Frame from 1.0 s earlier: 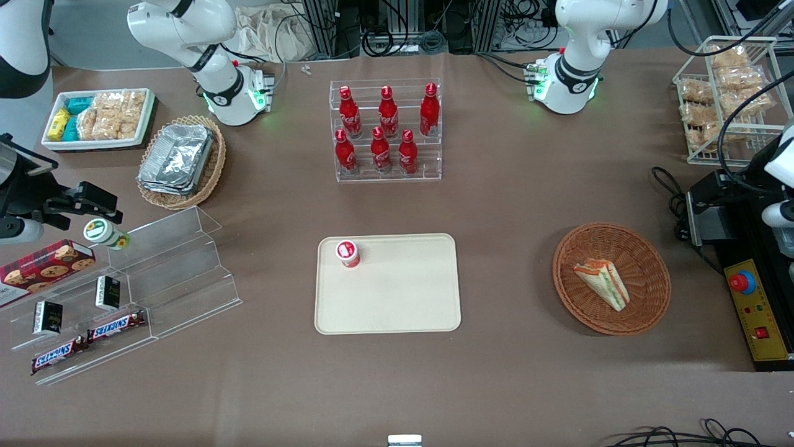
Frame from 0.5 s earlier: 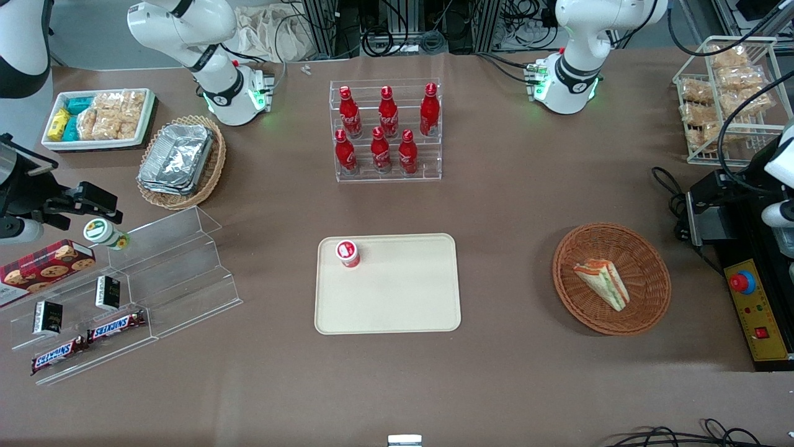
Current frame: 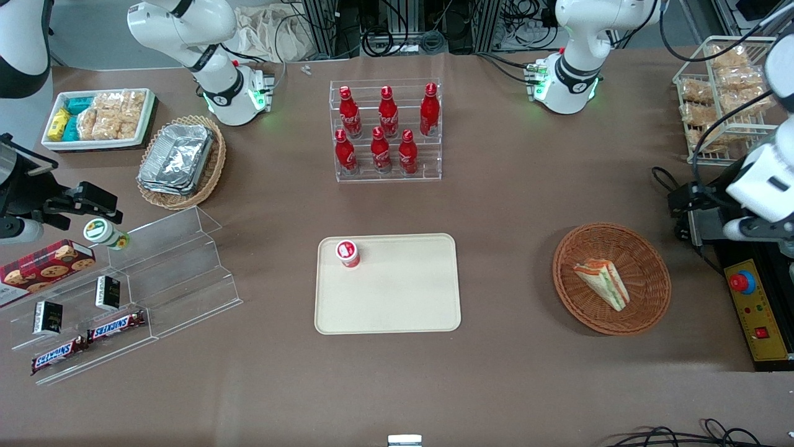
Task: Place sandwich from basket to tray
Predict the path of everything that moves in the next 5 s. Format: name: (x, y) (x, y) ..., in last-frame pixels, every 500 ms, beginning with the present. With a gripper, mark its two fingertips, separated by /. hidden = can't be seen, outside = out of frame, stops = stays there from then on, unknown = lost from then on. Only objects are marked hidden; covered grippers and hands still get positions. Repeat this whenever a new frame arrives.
wrapped triangular sandwich: (603, 282) (603, 282) (603, 282) (603, 282) (603, 282) (603, 282) (610, 274) (625, 247) (596, 234) (529, 242) (461, 250)
gripper: (673, 214)/(725, 214) (638, 240)/(683, 239) (609, 268)/(645, 259) (597, 283)/(628, 268) (590, 289)/(618, 273) (593, 288)/(611, 277) (605, 281)/(611, 277) (633, 249)/(639, 245) (595, 227)/(602, 224) (523, 221)/(530, 220) (450, 233)/(457, 233)

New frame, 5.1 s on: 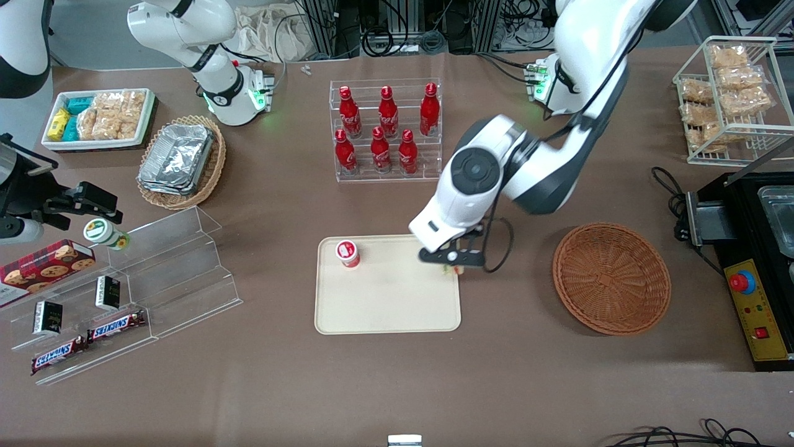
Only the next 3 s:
wrapped triangular sandwich: (452, 251) (431, 273) stops
gripper: (442, 239)/(449, 240) (425, 265)/(430, 266) (427, 270)/(441, 272) (426, 269)/(460, 272) (475, 247)/(518, 251) (570, 219)/(620, 227) (656, 207)/(712, 213)

